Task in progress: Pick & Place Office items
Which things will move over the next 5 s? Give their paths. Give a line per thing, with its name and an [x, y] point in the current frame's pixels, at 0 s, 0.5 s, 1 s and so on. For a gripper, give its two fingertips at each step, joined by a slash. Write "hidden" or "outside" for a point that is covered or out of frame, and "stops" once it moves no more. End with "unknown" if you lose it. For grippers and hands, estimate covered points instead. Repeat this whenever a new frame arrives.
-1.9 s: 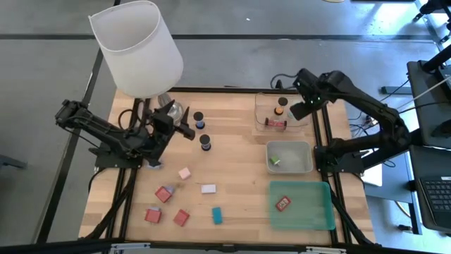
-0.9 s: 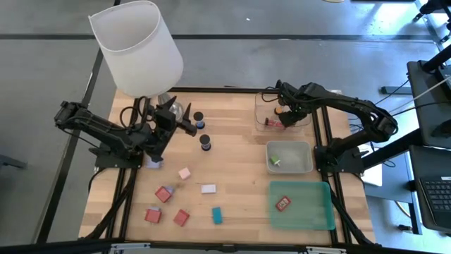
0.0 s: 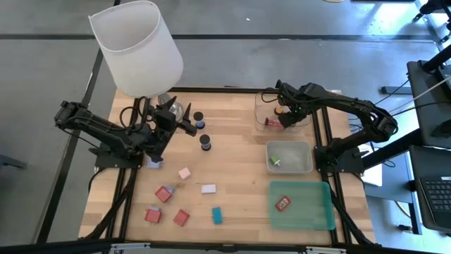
robot's left gripper: [177, 97]/[190, 103] [177, 97]/[190, 103] [176, 97]/[190, 103] [174, 96]/[188, 101] [175, 99]/[189, 104] [200, 117]/[209, 126] [205, 139]/[210, 149] [213, 142]/[216, 154] [205, 136]/[208, 148] stops
robot's right gripper: [293, 121]/[301, 116] [292, 120]/[301, 115] [291, 121]/[303, 115] [294, 117]/[306, 110] [280, 100]/[292, 93] [267, 102]/[277, 94] [265, 105]/[275, 97] [264, 107]/[274, 98] [260, 108]/[270, 100] [257, 111]/[266, 103] [255, 110]/[265, 101]

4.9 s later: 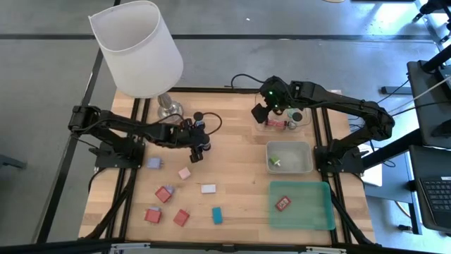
purple bottle with black cap: [205, 143] [206, 141] [208, 140] [216, 105] [202, 98] [205, 98] [205, 92] [211, 95] stops
robot's left gripper: [202, 135]/[205, 145] [206, 135]/[209, 145] [208, 131]/[211, 140] [207, 98]/[213, 107] [188, 93]/[194, 105] [191, 92]/[198, 105] [191, 87]/[198, 100] [197, 90]/[203, 103] stops
robot's right gripper: [255, 109]/[264, 101] [255, 109]/[265, 101] [255, 109]/[265, 101] [234, 110]/[239, 103] [230, 90]/[227, 86] [218, 90]/[214, 91] stops

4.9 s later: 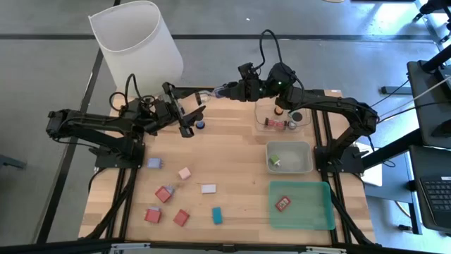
purple bottle with black cap: [211, 95] [219, 89] hidden hidden hidden hidden hidden hidden [263, 107] stops
lamp with white shade: [140, 54] [141, 51] [139, 48] [136, 45] [136, 44] [140, 50] [140, 53] stops
robot's left gripper: [198, 89]/[205, 105] [191, 81]/[202, 92] [193, 86]/[204, 97] [187, 77]/[199, 86] [189, 77]/[200, 87] [202, 88]/[209, 99] [206, 97]/[212, 108] [207, 99]/[212, 109] [207, 100]/[212, 110] [206, 103]/[212, 113] [206, 124]/[211, 135]
robot's right gripper: [218, 92]/[214, 92] [224, 83]/[221, 83] [244, 95]/[249, 94] [272, 100]/[280, 96] [267, 104]/[274, 100] [265, 107]/[272, 103] [263, 105]/[271, 101] [260, 108]/[268, 104] [259, 110]/[269, 105] [261, 105]/[272, 99] [259, 104]/[271, 99]

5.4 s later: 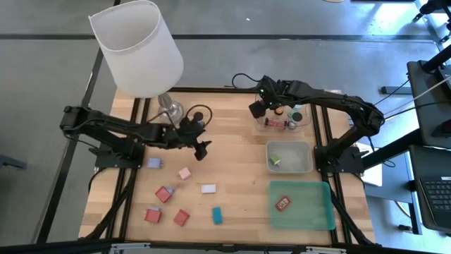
blue bottle with black cap: [199, 121] [199, 121] hidden hidden [199, 121] [199, 121] [207, 121] [209, 115] [203, 103] [204, 99] [211, 99]
robot's left gripper: [206, 131]/[212, 141] [195, 118]/[205, 123] [195, 115]/[206, 118] [192, 113]/[203, 114] [194, 115]/[206, 116] [198, 114]/[208, 116] [205, 116]/[212, 117] [211, 107]/[216, 112] [194, 93]/[200, 102] [196, 98]/[201, 110] [202, 95]/[207, 107]
robot's right gripper: [257, 108]/[268, 101] [257, 108]/[268, 101] [258, 108]/[268, 100] [259, 107]/[269, 99] [258, 107]/[269, 100] [258, 107]/[269, 100] [258, 107]/[268, 100] [236, 123]/[241, 119] [227, 96]/[222, 95] [227, 90]/[220, 91] [224, 92]/[217, 94]

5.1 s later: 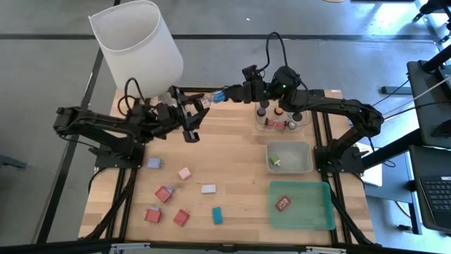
blue bottle with black cap: [212, 99] [215, 102] [215, 102] [218, 92] [228, 84] [257, 83] [280, 90] hidden hidden hidden hidden
robot's left gripper: [204, 95]/[209, 107] [208, 96]/[213, 108] [208, 96]/[213, 108] [204, 90]/[212, 104] [193, 91]/[205, 99] [177, 92]/[191, 97] [176, 88]/[190, 92] stops
robot's right gripper: [224, 92]/[217, 94] [223, 95]/[217, 95] [222, 95]/[217, 96] [222, 92]/[218, 92] [229, 77]/[229, 77] [261, 81]/[267, 79] [276, 99]/[285, 95] [275, 106]/[283, 101] [270, 107]/[277, 101] [270, 111]/[278, 105] [265, 110]/[273, 105]

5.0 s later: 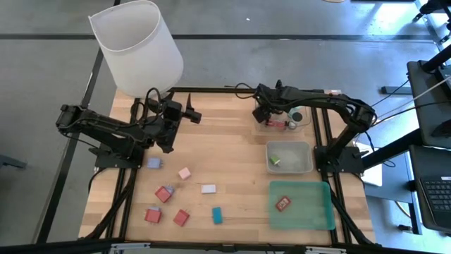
robot's left gripper: [176, 89]/[190, 93] [176, 89]/[190, 93] [190, 93]/[202, 99] [206, 110]/[215, 114] [228, 149]/[233, 159] [198, 163]/[204, 173] [181, 167]/[189, 178] [181, 167]/[189, 178] [183, 170]/[188, 177] [193, 166]/[198, 173] [215, 150]/[219, 159]
robot's right gripper: [265, 110]/[273, 105] [264, 111]/[274, 104] [268, 103]/[280, 97] [272, 108]/[282, 100] [267, 122]/[276, 113] [256, 133]/[265, 125] [250, 145]/[259, 136] [250, 144]/[259, 135] [249, 144]/[259, 135] [249, 141]/[259, 134] [240, 144]/[248, 140]

